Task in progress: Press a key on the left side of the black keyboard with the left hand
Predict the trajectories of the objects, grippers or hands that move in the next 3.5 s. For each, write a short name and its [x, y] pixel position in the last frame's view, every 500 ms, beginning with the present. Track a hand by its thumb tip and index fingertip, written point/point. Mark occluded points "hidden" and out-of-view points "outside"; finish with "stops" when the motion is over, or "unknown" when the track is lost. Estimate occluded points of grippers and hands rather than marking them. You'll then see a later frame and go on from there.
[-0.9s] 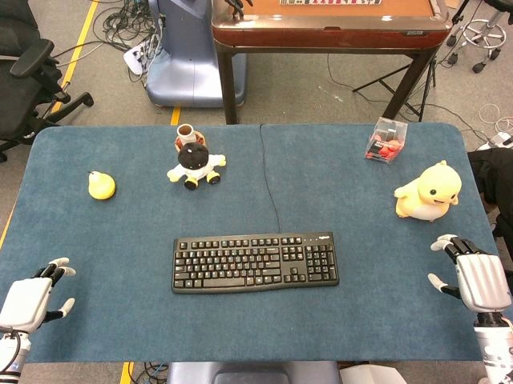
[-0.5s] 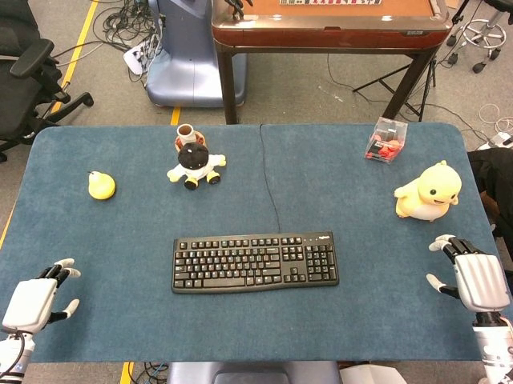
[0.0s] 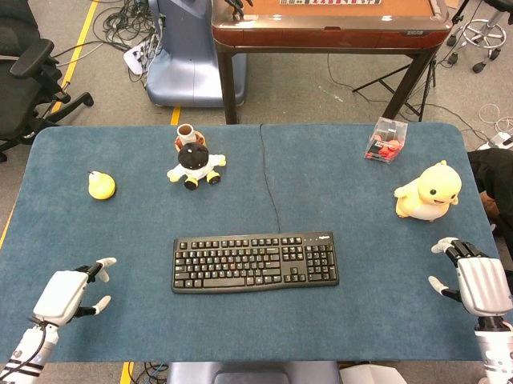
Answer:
left robot hand: [109, 298]/[115, 260] [159, 290]/[177, 253] [176, 286]/[199, 260] [184, 283]/[207, 262] [183, 277]/[205, 257] [180, 273]/[201, 253] [181, 272]/[201, 252] [167, 265]/[187, 240]

